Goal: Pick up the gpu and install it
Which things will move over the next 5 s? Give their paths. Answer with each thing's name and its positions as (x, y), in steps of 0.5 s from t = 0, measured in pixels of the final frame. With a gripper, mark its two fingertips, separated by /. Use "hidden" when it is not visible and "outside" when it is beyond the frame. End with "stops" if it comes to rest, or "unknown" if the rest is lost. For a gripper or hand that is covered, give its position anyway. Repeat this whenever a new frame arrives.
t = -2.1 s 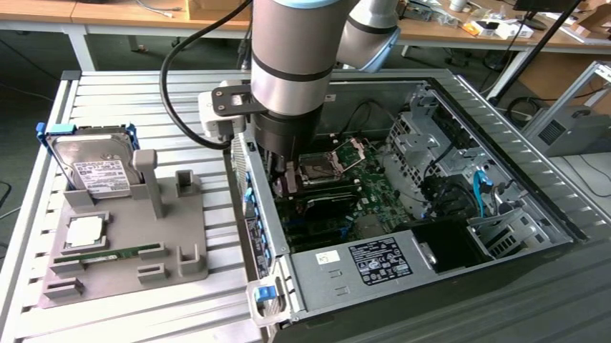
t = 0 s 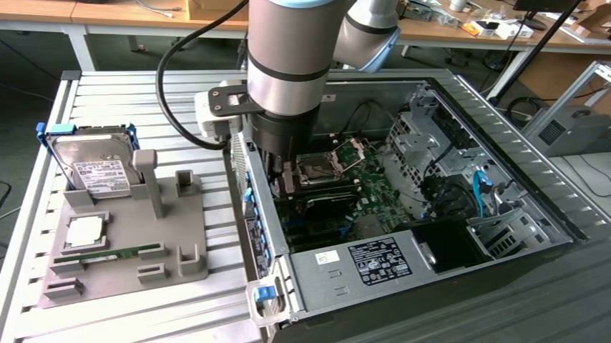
gripper: (288, 174)/(288, 174) (288, 174)/(288, 174) (287, 174)/(287, 174) (290, 174)/(290, 174) (290, 174)/(290, 174) (289, 174)/(289, 174) (293, 173)/(293, 174) (299, 173)/(299, 173) (308, 172)/(308, 172) (317, 171)/(318, 171) (322, 170)/(322, 171)

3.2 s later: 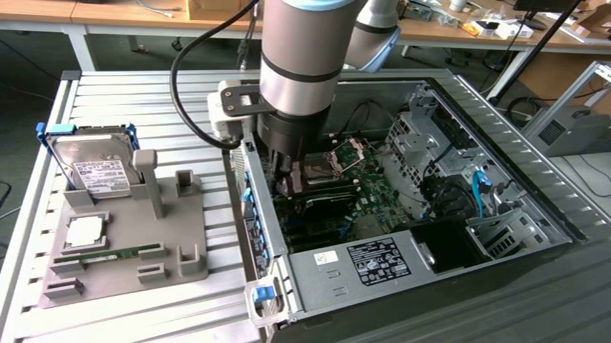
gripper: (295, 173)/(295, 174) (302, 172)/(302, 173) (311, 171)/(311, 172) (321, 170)/(321, 170) (322, 171)/(322, 171) (321, 173)/(321, 173) (321, 174)/(321, 174) (323, 174)/(323, 174) (334, 172)/(335, 173) (343, 171)/(343, 171) (344, 169)/(344, 169)

